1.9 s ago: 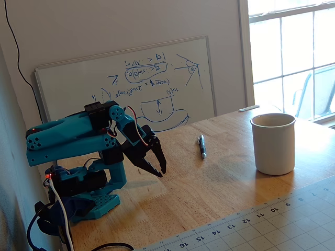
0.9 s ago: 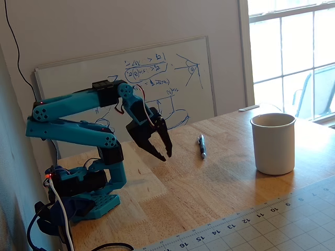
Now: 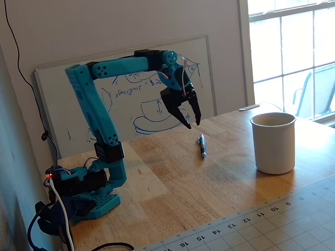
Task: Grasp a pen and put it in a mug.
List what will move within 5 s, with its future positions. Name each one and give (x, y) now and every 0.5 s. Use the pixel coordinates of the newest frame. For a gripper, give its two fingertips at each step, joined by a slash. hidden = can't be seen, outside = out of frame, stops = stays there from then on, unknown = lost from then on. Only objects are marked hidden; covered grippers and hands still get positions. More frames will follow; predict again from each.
blue and silver pen: (202, 146) (202, 146) (202, 146) (202, 146) (202, 146) (194, 148) (194, 148) (188, 144) (203, 112) (218, 81) (233, 61)
gripper: (193, 129)/(198, 127) (202, 134)/(216, 129) (195, 141)/(209, 140) (194, 145)/(208, 144) (193, 150)/(207, 150) (193, 150)/(197, 150) (193, 150)/(197, 150) (188, 146)/(192, 146) (203, 116)/(206, 115) (220, 86)/(223, 84) (236, 61)/(239, 59)

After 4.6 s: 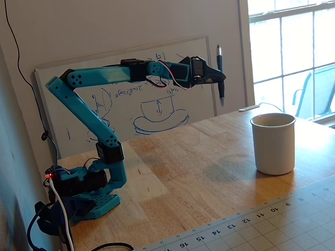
blue and silver pen: (220, 75) (236, 57) (243, 56) (260, 63) (267, 86) (271, 112) (274, 133) stops
gripper: (223, 80)/(226, 78) (239, 59)/(242, 57) (247, 60)/(250, 59) (263, 69)/(266, 69) (273, 82)/(276, 82) (276, 91)/(279, 92) (276, 90)/(280, 90) (239, 99)/(244, 94) (208, 111)/(211, 106) (191, 128)/(193, 124) (181, 145)/(183, 142)

